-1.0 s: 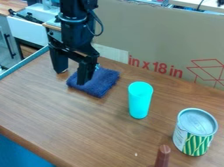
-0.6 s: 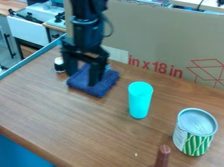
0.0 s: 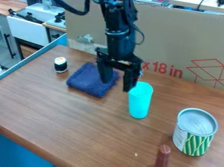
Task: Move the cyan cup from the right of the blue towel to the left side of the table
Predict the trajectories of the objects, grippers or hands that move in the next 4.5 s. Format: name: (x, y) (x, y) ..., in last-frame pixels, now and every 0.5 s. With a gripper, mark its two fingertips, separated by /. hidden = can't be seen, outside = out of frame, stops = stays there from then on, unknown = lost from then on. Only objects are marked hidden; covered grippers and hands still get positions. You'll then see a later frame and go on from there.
cyan plastic cup: (140, 100) (140, 100) (138, 100) (135, 99) (130, 93) (71, 79) (26, 78) (15, 84) (17, 88) (19, 91)
black robot gripper: (105, 83)/(126, 92) (116, 88)/(136, 96) (117, 91)/(133, 95) (118, 93)/(129, 93) (117, 88)/(123, 87) (57, 73)/(63, 72) (12, 73)/(20, 70) (1, 76)/(8, 74) (0, 72)/(8, 73) (0, 69)/(7, 73)

